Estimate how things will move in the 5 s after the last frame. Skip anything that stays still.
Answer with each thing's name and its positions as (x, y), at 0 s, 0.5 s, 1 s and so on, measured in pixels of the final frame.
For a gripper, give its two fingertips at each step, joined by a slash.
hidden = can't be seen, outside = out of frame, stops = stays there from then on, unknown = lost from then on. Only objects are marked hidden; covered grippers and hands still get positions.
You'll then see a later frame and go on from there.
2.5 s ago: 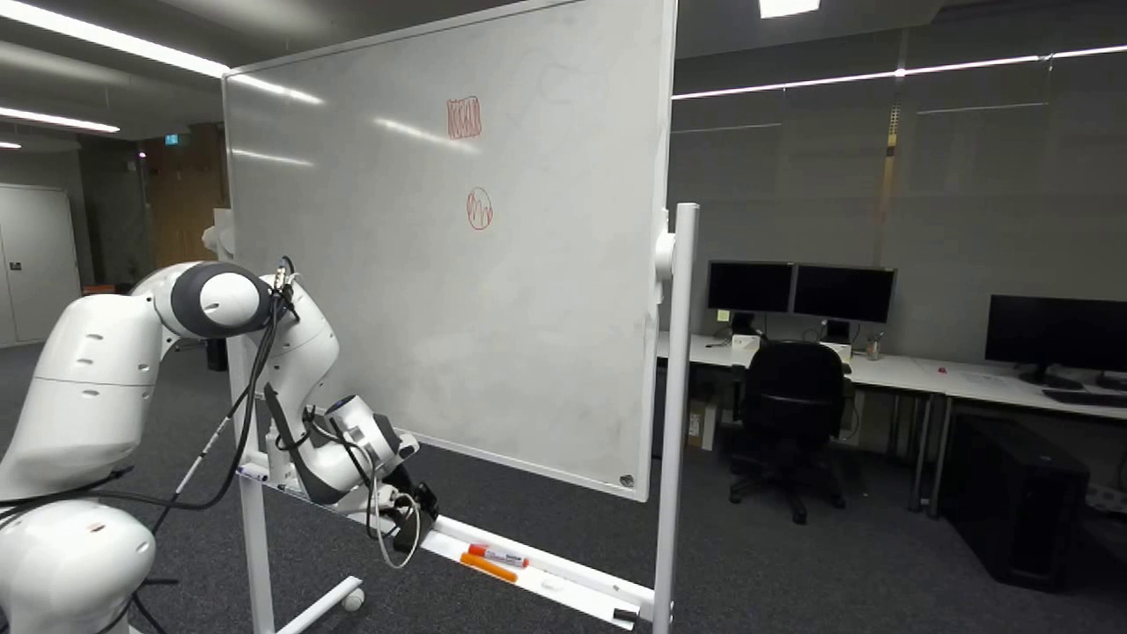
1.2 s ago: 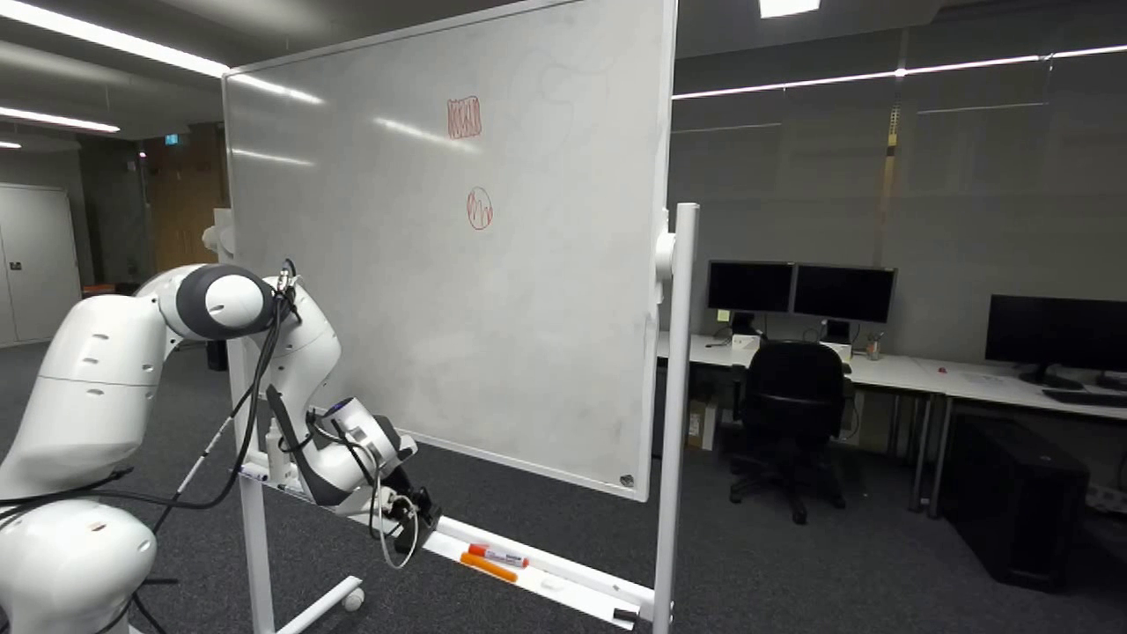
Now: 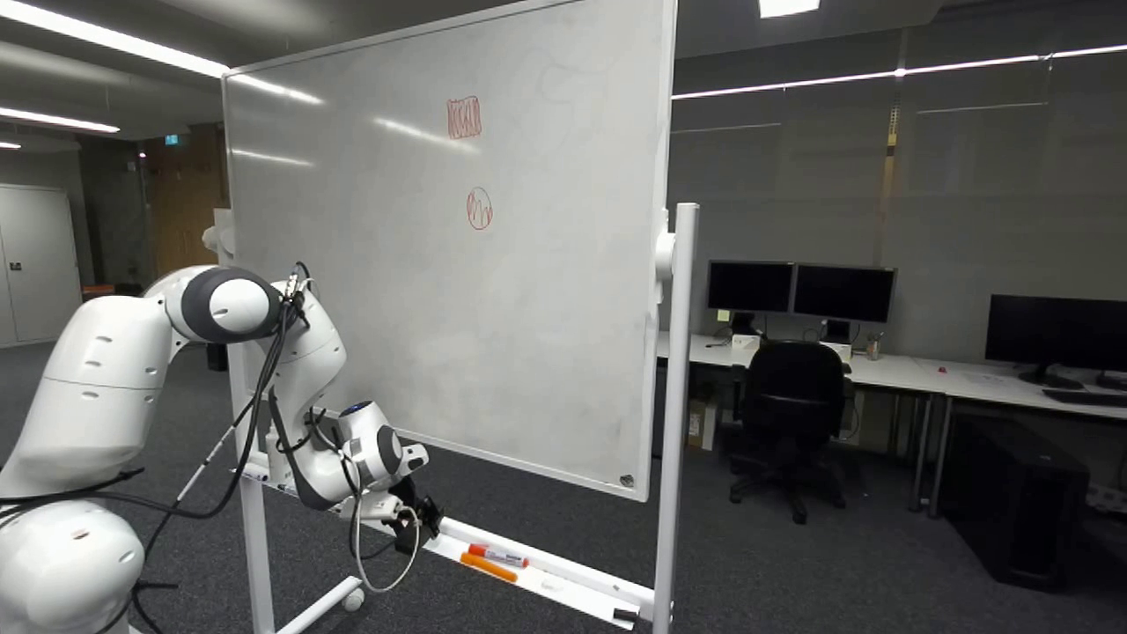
black whiteboard eraser: (416, 527) (416, 527) (416, 527) (416, 527) (415, 527) (406, 524) (389, 486) (373, 449) (371, 410) (391, 373) (394, 372)
gripper: (433, 534)/(403, 534) (430, 531)/(400, 528) (431, 528)/(402, 523) (430, 529)/(410, 524) (430, 530)/(412, 526) (417, 530)/(397, 531) (381, 517)/(359, 519) (375, 468)/(353, 474) (382, 402)/(363, 408) (407, 369)/(391, 373) (410, 368)/(394, 371)

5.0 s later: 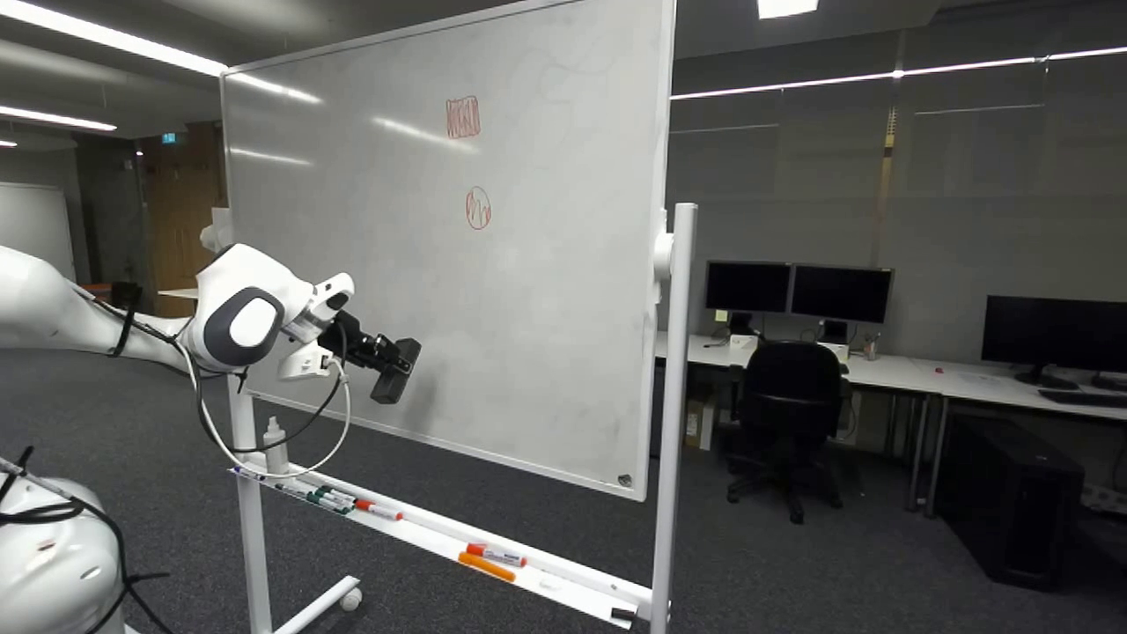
black whiteboard eraser: (394, 372) (394, 372) (408, 344) (432, 288) (444, 264) (444, 262) (449, 243) (461, 233) (468, 222) (475, 210) (482, 199)
gripper: (410, 368)/(394, 371) (410, 368)/(394, 371) (422, 335)/(407, 338) (446, 280)/(431, 286) (457, 261)/(441, 267) (456, 261)/(440, 267) (462, 240)/(446, 245) (474, 233)/(458, 235) (478, 215)/(460, 216) (494, 202)/(474, 202) (498, 200)/(478, 199)

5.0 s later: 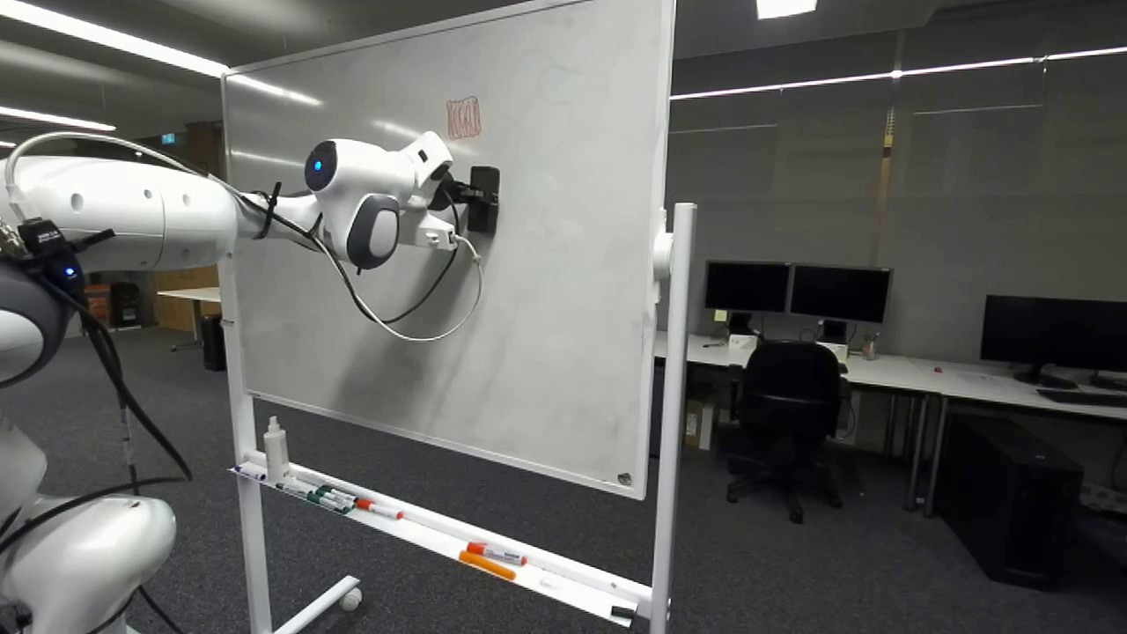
black whiteboard eraser: (482, 199) (476, 200) (457, 203) (450, 208) (474, 214) (498, 220) (508, 221) (483, 211) (449, 202) (429, 201) (446, 205)
gripper: (498, 200)/(478, 199) (493, 199)/(474, 200) (467, 200)/(448, 203) (458, 202)/(438, 205) (469, 204)/(449, 207) (517, 221)/(497, 221) (525, 224)/(506, 224) (498, 209)/(479, 210) (454, 199)/(434, 202) (438, 197)/(419, 201) (449, 199)/(430, 203)

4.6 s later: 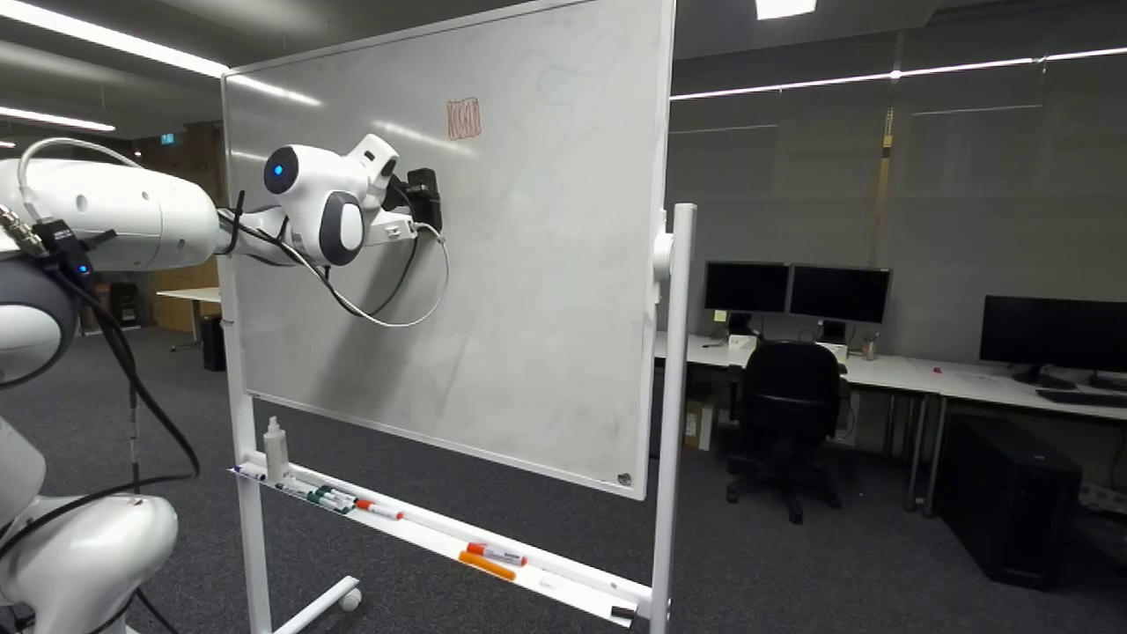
black whiteboard eraser: (424, 201) (452, 207) (479, 212) (493, 210) (499, 202) (468, 155) (446, 114) (437, 106) (435, 107) (439, 113) (446, 122)
gripper: (439, 197)/(419, 201) (455, 200)/(436, 204) (492, 211)/(473, 213) (520, 217)/(500, 217) (516, 201)/(496, 202) (482, 152)/(462, 156) (461, 111)/(443, 116) (450, 101)/(433, 108) (451, 101)/(433, 108) (452, 106)/(434, 112) (461, 118)/(443, 123)

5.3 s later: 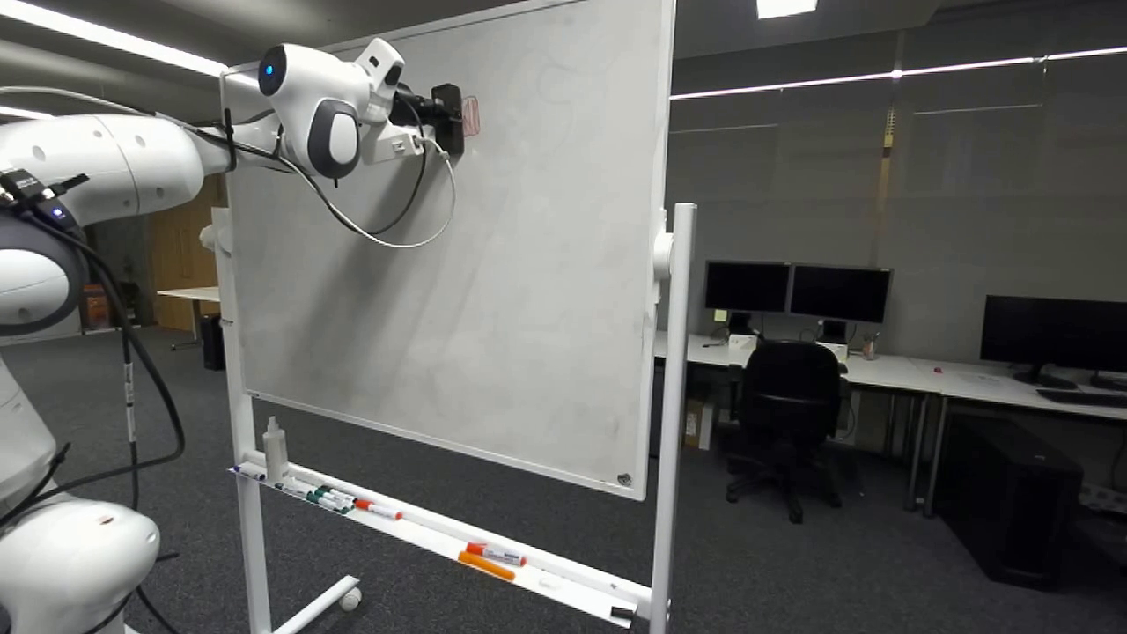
black whiteboard eraser: (447, 120) (456, 112) (484, 107) (471, 104) (443, 107) (427, 109) (428, 108) (457, 105) (461, 105) (447, 106) (433, 107)
gripper: (462, 116)/(444, 121) (471, 107)/(453, 113) (499, 105)/(481, 110) (489, 101)/(470, 106) (460, 102)/(441, 110) (437, 105)/(418, 114) (442, 104)/(422, 112) (474, 101)/(454, 109) (508, 97)/(488, 105) (505, 98)/(486, 106) (465, 100)/(446, 109)

